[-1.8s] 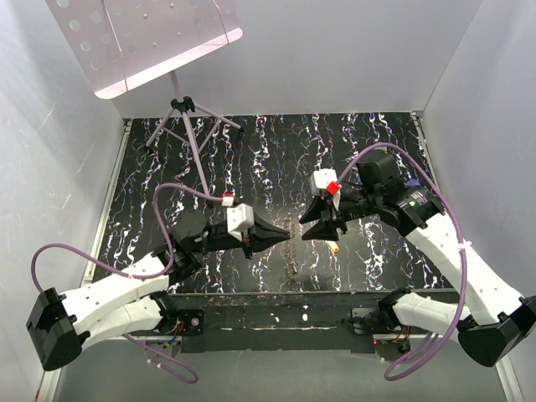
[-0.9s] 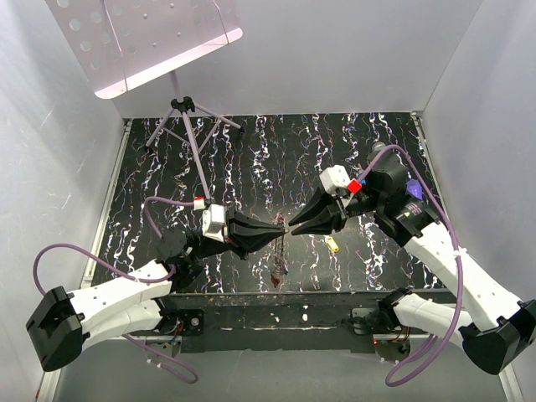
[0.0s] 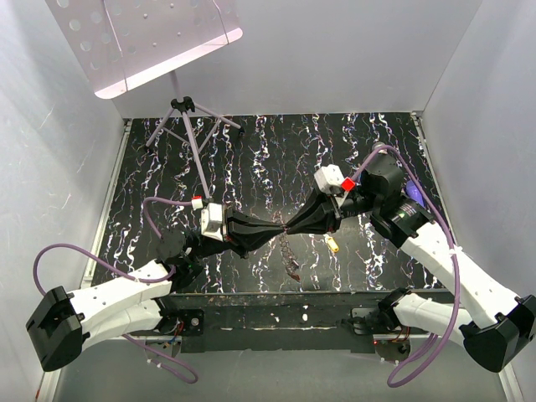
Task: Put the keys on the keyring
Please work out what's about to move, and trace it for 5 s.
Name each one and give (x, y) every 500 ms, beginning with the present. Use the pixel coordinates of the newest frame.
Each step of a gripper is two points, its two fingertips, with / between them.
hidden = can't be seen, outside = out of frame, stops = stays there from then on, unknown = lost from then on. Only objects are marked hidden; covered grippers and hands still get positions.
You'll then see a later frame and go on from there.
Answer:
large metal keyring: (286, 242) (283, 245) (287, 246) (289, 248) (289, 247) (288, 246) (288, 247) (286, 247) (282, 247) (281, 250) (271, 259)
robot's left gripper: (284, 226)/(284, 227) (278, 222)/(281, 234) (278, 212)/(283, 234) (284, 228)/(286, 240) (287, 227)/(288, 237) (289, 228)/(290, 236) (289, 229)/(290, 235) (289, 233)/(290, 234) (285, 229)/(285, 230) (280, 238)/(280, 240) (276, 245)/(276, 247)
robot's right gripper: (286, 231)/(285, 227) (286, 230)/(286, 230) (291, 235)/(291, 235) (291, 235)/(291, 235) (291, 235)/(291, 235) (291, 235)/(291, 235) (290, 235)/(290, 235) (290, 234)/(290, 234) (323, 203)/(325, 180) (331, 240)/(334, 227) (331, 232)/(336, 222)

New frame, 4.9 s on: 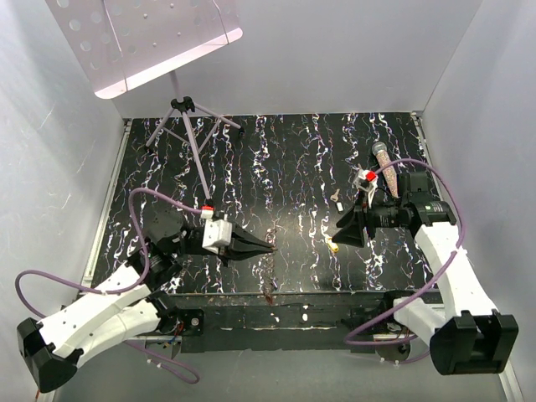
large metal keyring: (271, 260) (271, 257) (269, 253) (265, 250) (265, 251) (265, 251) (267, 254) (269, 257) (268, 258) (267, 261) (260, 243)
robot's left gripper: (274, 247)/(274, 249) (271, 238)/(271, 239) (269, 239)/(269, 241) (267, 240)/(267, 242) (267, 240)/(267, 242) (267, 240)/(267, 241) (267, 240)/(267, 241) (269, 245)/(269, 247) (267, 252)/(266, 254) (265, 254)/(264, 256) (261, 220)/(261, 222)
robot's right gripper: (331, 237)/(335, 224) (329, 231)/(336, 226) (328, 229)/(335, 228) (328, 230)/(333, 229) (326, 232)/(331, 231) (326, 233)/(331, 232) (326, 226)/(332, 225) (323, 225)/(327, 223) (323, 223)/(326, 221) (323, 224)/(326, 221) (327, 221)/(332, 219)

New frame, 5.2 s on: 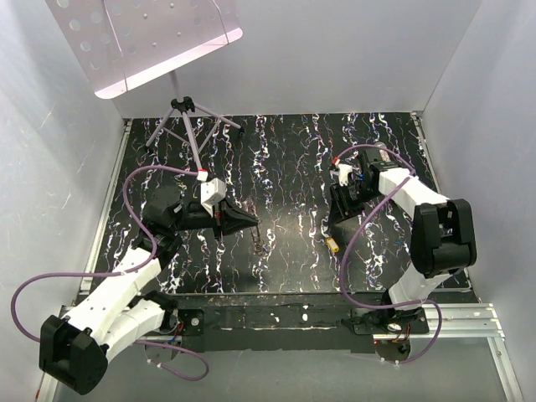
large metal keyring: (254, 227) (262, 240) (256, 236) (255, 233) (259, 236) (257, 235) stops
key with yellow tag: (331, 243) (331, 243) (331, 243) (331, 243) (330, 243) (330, 243) (330, 243) (329, 244) (323, 237) (318, 228) (316, 222)
robot's right gripper: (328, 223)/(334, 222) (328, 234)/(334, 233) (327, 236)/(332, 235) (325, 237)/(329, 236) (325, 237)/(328, 237) (325, 238)/(327, 237) (326, 238)/(327, 237) (325, 238)/(325, 238) (322, 232)/(322, 232) (318, 220)/(318, 220) (319, 216)/(319, 216)

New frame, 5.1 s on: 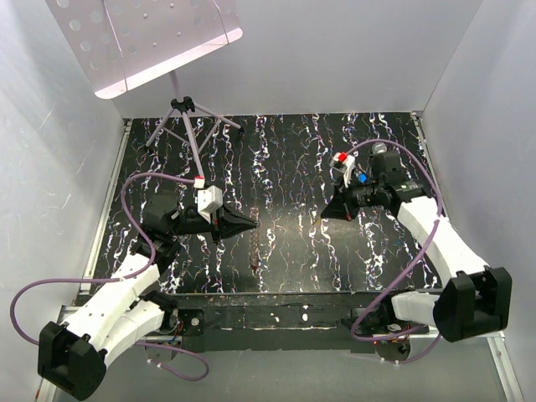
large metal keyring: (255, 236) (260, 228) (268, 221) (270, 234) stops
key with yellow tag: (316, 221) (336, 205) (300, 234) (284, 230) (282, 229) stops
robot's left gripper: (256, 223)/(257, 224) (260, 210)/(260, 212) (264, 205)/(264, 207) (270, 222)/(269, 224) (272, 222)/(272, 224) stops
robot's right gripper: (321, 214)/(321, 214) (334, 196)/(334, 196) (301, 229)/(301, 229) (286, 223)/(286, 223) (281, 222)/(281, 222) stops

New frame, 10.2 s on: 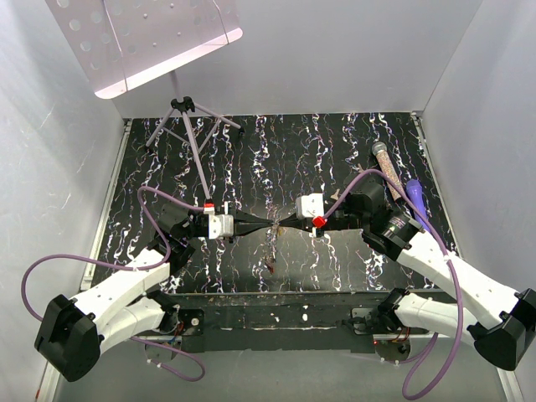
large metal keyring: (272, 235) (271, 234) (273, 234) (272, 234) (272, 234) (271, 234) (271, 232) (271, 230) (271, 227) (268, 225) (265, 223)
key with yellow tag: (279, 229) (279, 229) (277, 229) (279, 229) (279, 229) (276, 229) (276, 228) (276, 225) (276, 223) (274, 221) (271, 221)
robot's left gripper: (273, 222)/(273, 224) (273, 222)/(273, 224) (273, 223)/(273, 225) (273, 223)/(273, 224) (273, 222)/(273, 224) (273, 221)/(273, 223) (272, 216)/(272, 218) (271, 209)/(271, 210) (270, 208)/(270, 210) (268, 210)/(269, 212) (264, 206)/(265, 208)
robot's right gripper: (278, 224)/(278, 224) (278, 224)/(278, 224) (277, 224)/(277, 224) (277, 223)/(277, 223) (277, 224)/(277, 224) (276, 225)/(276, 225) (276, 222)/(276, 222) (276, 216)/(276, 215) (285, 225)/(285, 204) (276, 220)/(276, 204) (267, 213)/(268, 201)

